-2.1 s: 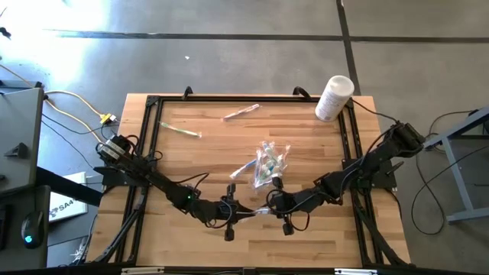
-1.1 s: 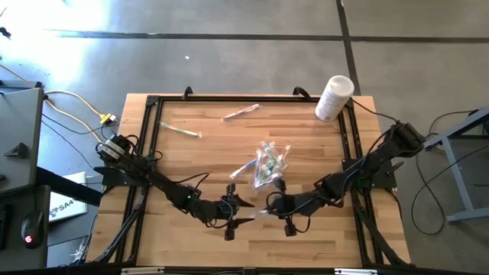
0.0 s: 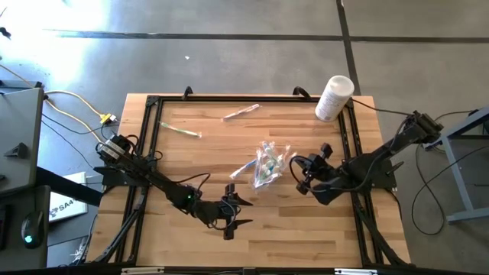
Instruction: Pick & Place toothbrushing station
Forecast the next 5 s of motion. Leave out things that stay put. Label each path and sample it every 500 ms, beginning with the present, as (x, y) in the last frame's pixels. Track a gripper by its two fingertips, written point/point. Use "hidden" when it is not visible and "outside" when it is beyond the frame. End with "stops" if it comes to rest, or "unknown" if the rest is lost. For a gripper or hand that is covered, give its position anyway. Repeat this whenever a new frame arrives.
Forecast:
wrapped pale toothbrush: (291, 163) (286, 160) (282, 159) (277, 160) stops
robot's left gripper: (253, 206)/(253, 220) (252, 206)/(252, 220) (251, 206)/(251, 220) (251, 205)/(251, 220) (250, 205)/(250, 220) (249, 205)/(249, 219) (249, 205)/(249, 219) (249, 205)/(249, 219) (238, 185)/(242, 198) (235, 163)/(240, 174) (236, 167)/(241, 177)
robot's right gripper: (295, 159)/(295, 159) (290, 154)/(290, 154) (286, 150)/(286, 150) (281, 154)/(281, 154) (276, 154)/(276, 154) (279, 158)/(279, 158) (285, 158)/(285, 158) (284, 162)/(287, 157) (291, 182)/(290, 174) (295, 199)/(293, 190) (292, 203)/(291, 194)

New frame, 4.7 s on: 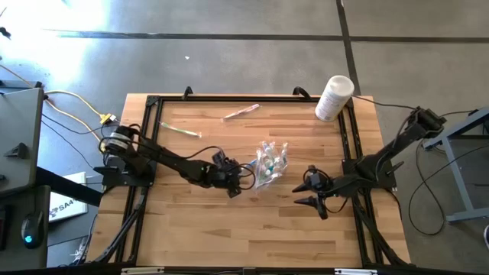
wrapped blue toothbrush: (246, 167) (246, 167) (246, 168) (234, 177) (238, 211) (260, 234) (272, 233) (276, 223) (278, 213) (281, 214) (283, 211)
robot's left gripper: (236, 164)/(241, 175) (235, 167)/(240, 177) (234, 176)/(234, 177) (213, 175)/(213, 176) (217, 217)/(217, 217) (244, 229)/(244, 229) (262, 220)/(262, 220) (266, 215)/(266, 215) (271, 206)/(271, 206) (271, 208)/(271, 208) (273, 213)/(273, 214)
robot's right gripper: (294, 202)/(292, 193) (292, 204)/(291, 195) (295, 209)/(293, 200) (297, 212)/(294, 202) (295, 224)/(292, 215) (289, 231)/(284, 222) (286, 227)/(281, 219) (286, 229)/(280, 216) (284, 225)/(278, 212) (280, 216)/(280, 215) (281, 217)/(280, 215)

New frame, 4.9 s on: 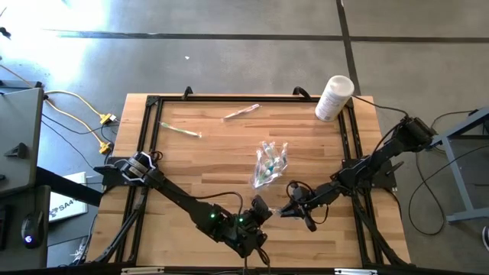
wrapped blue toothbrush: (282, 215) (288, 197) (295, 180) (301, 163) (294, 154) (281, 154) (271, 153) (273, 154) stops
robot's left gripper: (273, 211)/(272, 212) (274, 210)/(271, 217) (263, 228)/(260, 235) (254, 205)/(254, 215) (256, 206)/(256, 217) (257, 207)/(257, 218) (256, 211)/(256, 223) stops
robot's right gripper: (281, 216)/(280, 215) (282, 216)/(282, 215) (296, 187)/(296, 186) (299, 169)/(299, 167) (293, 159)/(293, 158) (282, 157)/(282, 156) (274, 151)/(275, 150) (279, 156)/(279, 155) (280, 160)/(281, 157) (280, 161)/(282, 154) (283, 160)/(285, 154)

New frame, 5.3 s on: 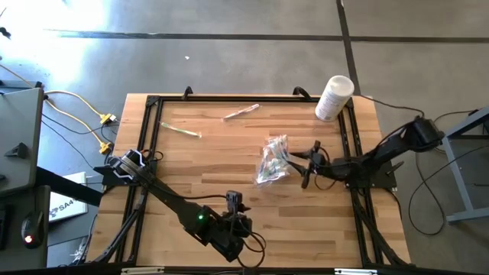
wrapped pink toothbrush: (241, 112) (241, 112) (241, 112) (240, 113) (239, 113) (238, 114) hidden hidden (243, 180) (268, 206) (279, 218)
robot's left gripper: (251, 208)/(250, 219) (224, 170)/(226, 180) (233, 122)/(236, 131) (233, 107)/(238, 112) (230, 114)/(235, 119) (222, 122)/(226, 125) (221, 132)/(222, 133) (218, 133)/(218, 133) (237, 196)/(237, 197) (265, 220)/(265, 220) (272, 217)/(272, 218)
robot's right gripper: (287, 161)/(289, 154) (300, 181)/(300, 173) (319, 214)/(313, 206) (310, 222)/(305, 214) (303, 229)/(299, 220) (303, 229)/(298, 221) (299, 225)/(295, 217) (299, 225)/(295, 216) (302, 230)/(297, 221) (291, 232)/(287, 220) (285, 224)/(283, 206)

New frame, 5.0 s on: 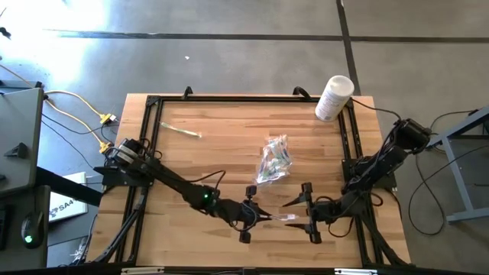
wrapped pink toothbrush: (279, 218) (279, 216) (278, 209) (274, 196) (270, 184) (267, 172) (265, 164) stops
robot's left gripper: (272, 217)/(272, 218) (271, 216)/(271, 217) (271, 211)/(270, 216) (262, 190)/(264, 203) (242, 178)/(246, 190) (240, 178)/(244, 190) (240, 178)/(244, 189) (240, 178)/(244, 189) (239, 178)/(243, 190) (239, 178)/(243, 190) (232, 172)/(235, 183)
robot's right gripper: (285, 224)/(283, 206) (283, 220)/(280, 209) (282, 217)/(282, 216) (274, 192)/(274, 192) (266, 176)/(266, 176) (262, 171)/(263, 171) (261, 169)/(261, 168) (261, 171)/(262, 170) (261, 172)/(262, 169) (263, 174)/(264, 164) (270, 176)/(269, 165)

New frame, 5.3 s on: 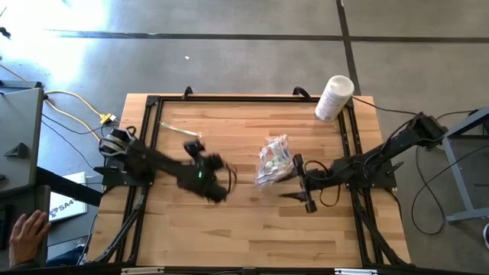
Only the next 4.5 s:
wrapped green toothbrush: (180, 130) (180, 130) (180, 130) (180, 130) (180, 130) (182, 139) (202, 158) (222, 177) (240, 194) (255, 208)
robot's left gripper: (205, 144)/(210, 154) (192, 125)/(196, 136) (184, 119)/(189, 128) (188, 127)/(190, 136) (185, 131)/(187, 140) (185, 144)/(186, 145) (195, 153)/(195, 153) (219, 165)/(219, 166) (243, 200)/(243, 200) (255, 214)/(255, 214)
robot's right gripper: (278, 193)/(275, 181) (288, 212)/(283, 200) (295, 224)/(289, 213) (291, 218)/(286, 206) (285, 219)/(281, 208) (285, 219)/(281, 208) (287, 224)/(282, 213) (287, 224)/(282, 213) (289, 227)/(284, 216) (289, 219)/(290, 217)

